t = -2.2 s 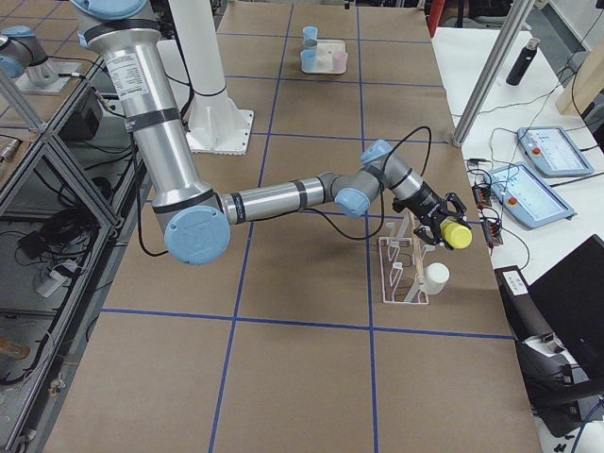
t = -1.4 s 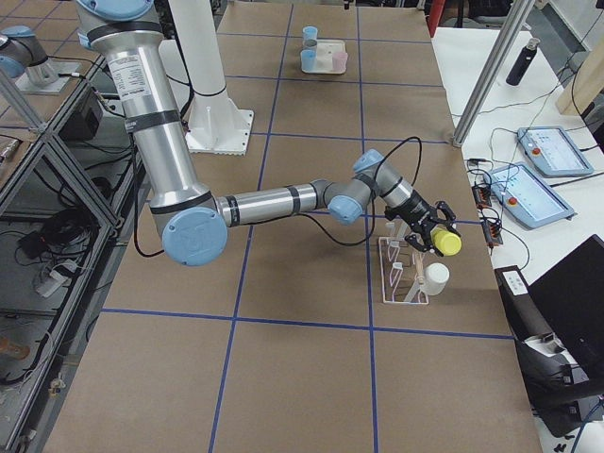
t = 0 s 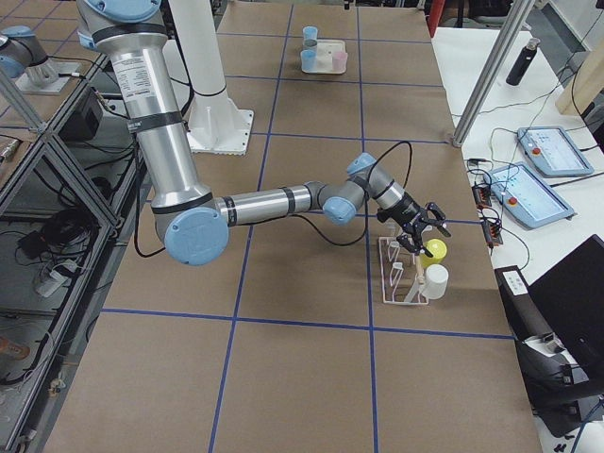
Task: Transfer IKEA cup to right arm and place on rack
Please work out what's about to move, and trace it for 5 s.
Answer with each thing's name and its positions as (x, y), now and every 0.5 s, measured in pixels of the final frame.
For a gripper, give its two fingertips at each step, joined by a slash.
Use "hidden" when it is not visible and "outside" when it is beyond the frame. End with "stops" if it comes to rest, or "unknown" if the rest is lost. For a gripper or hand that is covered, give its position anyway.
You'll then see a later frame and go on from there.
robot's left gripper: (351, 2)/(347, 9) (351, 2)/(347, 9) (351, 2)/(347, 9) (352, 1)/(348, 8) (351, 2)/(347, 9) (350, 18)/(347, 27) (345, 31)/(343, 40) (344, 42)/(342, 49) (342, 48)/(341, 53) (340, 51)/(340, 54) (339, 53)/(339, 53)
robot's right gripper: (433, 256)/(448, 238) (430, 254)/(449, 231) (432, 229)/(453, 205) (407, 200)/(433, 184) (376, 160)/(399, 166) (361, 148)/(380, 160) (355, 130)/(373, 141) stops

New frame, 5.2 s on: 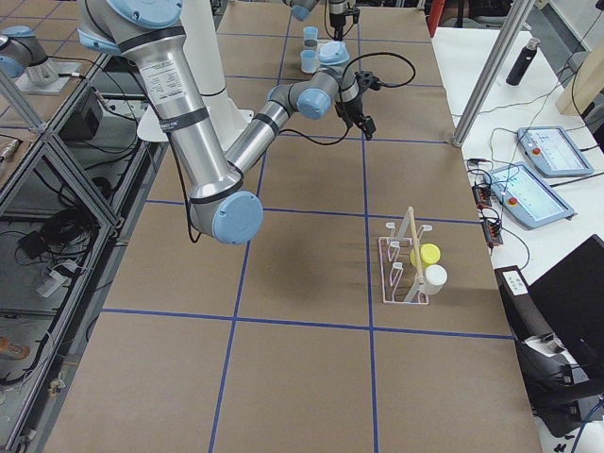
pink cup: hidden hidden (342, 36) (343, 30) (338, 37) (333, 45) (330, 50) (329, 53) stops
robot's left gripper: (340, 51)/(340, 51) (345, 36)/(345, 36) (340, 28)/(340, 28) (339, 24)/(339, 24) (330, 34)/(331, 34) (329, 40)/(329, 40) (327, 47)/(327, 47) (325, 50)/(326, 50) stops
robot's right gripper: (351, 128)/(369, 139) (352, 120)/(371, 129) (347, 107)/(367, 114) (335, 88)/(354, 94) (324, 79)/(343, 84) (321, 75)/(341, 78) (319, 70)/(339, 72) stops

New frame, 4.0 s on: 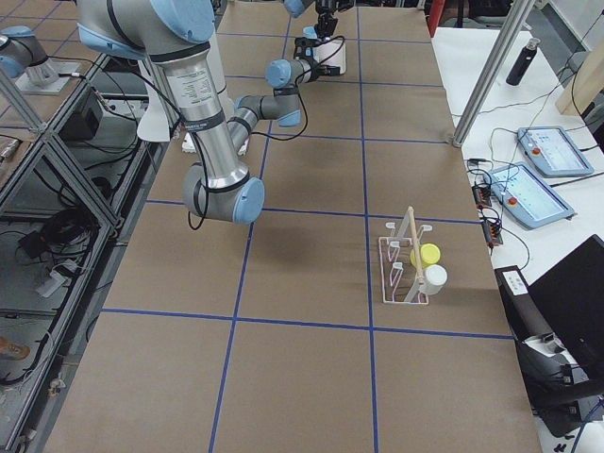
pink cup: (328, 55) (328, 55) (328, 56) (328, 57) (339, 66) (351, 75) (380, 102) (410, 129) (436, 157) (449, 187) (444, 202)
robot's left gripper: (325, 51)/(326, 51) (327, 53)/(327, 53) (327, 53)/(327, 53) (326, 53)/(329, 52) (325, 49)/(335, 44) (335, 48)/(342, 48) (341, 41)/(343, 45) stops
robot's right gripper: (318, 67)/(339, 69) (318, 67)/(338, 69) (320, 67)/(338, 69) (322, 66)/(337, 67) (327, 70)/(341, 71) (344, 86)/(359, 86) (371, 110)/(386, 107) (402, 140)/(421, 129) (434, 171)/(453, 156) (448, 202)/(465, 187) (443, 222)/(460, 208)

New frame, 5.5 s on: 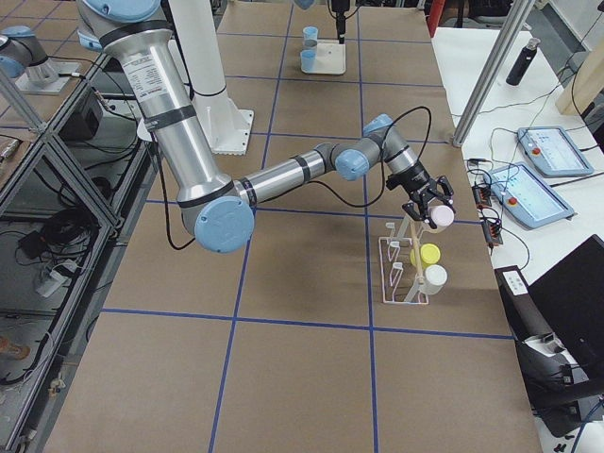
pink cup: (439, 217) (435, 220) (429, 229) (426, 233) stops
robot's left gripper: (340, 40)/(342, 44) (340, 40)/(342, 44) (340, 40)/(342, 44) (340, 40)/(342, 44) (340, 39)/(342, 43) (342, 28)/(341, 34) (337, 20)/(334, 28) (325, 17)/(320, 25) (319, 20)/(314, 27) stops
robot's right gripper: (436, 228)/(452, 214) (431, 231)/(447, 217) (430, 231)/(447, 217) (428, 226)/(450, 207) (430, 205)/(453, 185) (409, 182)/(436, 170) (378, 145)/(398, 149) (359, 122)/(375, 132) (355, 117)/(371, 127) stops

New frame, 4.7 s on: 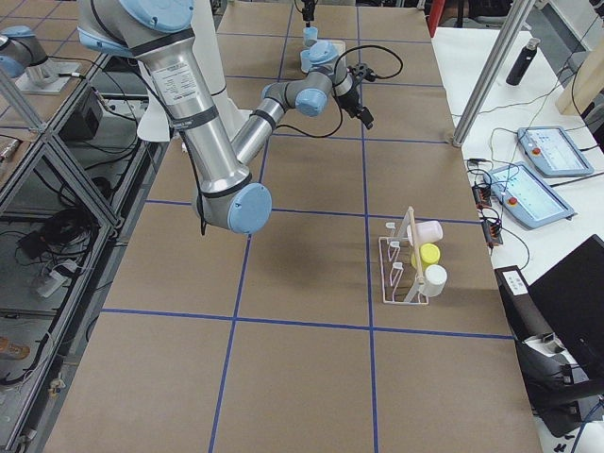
light blue cup: (310, 36) (310, 36) (311, 36) (315, 32) (324, 26) (337, 16) (352, 5) (348, 11) (343, 17) (339, 24) (337, 32)
robot's left gripper: (313, 20)/(309, 27) (316, 24)/(313, 30) (316, 28)/(315, 31) (314, 30)/(314, 31) (317, 27)/(317, 27) (339, 7)/(339, 7) outside outside (344, 11)/(345, 11) (338, 19)/(338, 19) (336, 28)/(336, 28)
robot's right gripper: (354, 117)/(370, 128) (354, 118)/(369, 129) (354, 119)/(369, 130) (354, 119)/(369, 130) (353, 116)/(368, 126) (349, 97)/(366, 105) (344, 82)/(360, 89) (336, 66)/(352, 71) (326, 56)/(343, 60) (325, 54)/(342, 57) (324, 52)/(342, 54)

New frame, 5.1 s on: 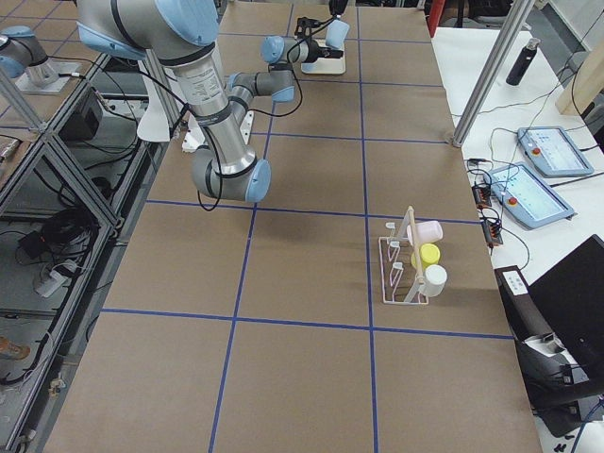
light blue cup: (337, 34) (336, 37) (335, 41) (346, 50) (361, 60) (375, 70) (381, 109) (384, 159) (387, 208) (391, 224) (396, 227)
robot's left gripper: (335, 28)/(336, 28) (334, 34)/(335, 34) (334, 35)/(334, 35) (334, 35)/(336, 34) (336, 29)/(343, 25) (344, 25)/(348, 24) (352, 19)/(351, 24) (354, 9)/(350, 18) stops
robot's right gripper: (324, 51)/(342, 54) (324, 49)/(342, 51) (326, 49)/(343, 51) (329, 50)/(342, 51) (338, 55)/(351, 55) (363, 77)/(376, 77) (385, 111)/(402, 109) (391, 166)/(411, 160) (384, 222)/(407, 214) (384, 252)/(408, 242) (396, 249)/(418, 238)

